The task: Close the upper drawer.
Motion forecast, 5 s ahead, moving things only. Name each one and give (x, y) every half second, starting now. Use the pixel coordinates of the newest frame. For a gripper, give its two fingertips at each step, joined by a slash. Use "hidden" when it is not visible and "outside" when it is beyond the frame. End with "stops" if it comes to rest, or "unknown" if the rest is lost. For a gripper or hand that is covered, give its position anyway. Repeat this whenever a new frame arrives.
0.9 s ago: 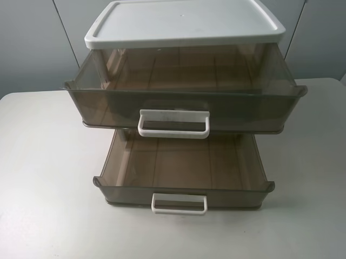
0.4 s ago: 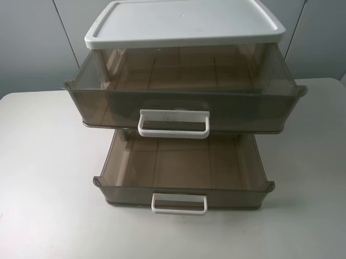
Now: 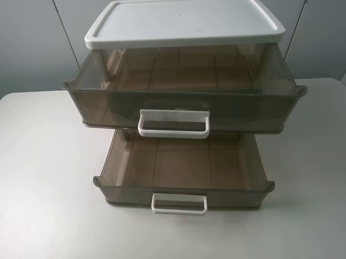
translucent brown drawer with white handle: (184, 88) (184, 88) (184, 88) (184, 88) (184, 88) (184, 88) (184, 84) (184, 80) (184, 75) (184, 69) (184, 64)
black robot gripper: outside outside outside outside (189, 92)/(174, 172) (174, 113)/(165, 189) (174, 109)/(167, 183) (178, 100)/(173, 172) (183, 91)/(178, 160) (184, 77)/(180, 144) (182, 67)/(178, 131)

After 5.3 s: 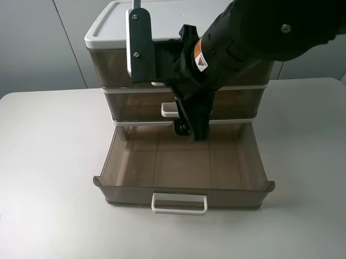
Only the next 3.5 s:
black robot gripper: (179, 63)/(174, 127) (169, 63)/(163, 127) (206, 46)/(188, 110) outside outside outside outside outside

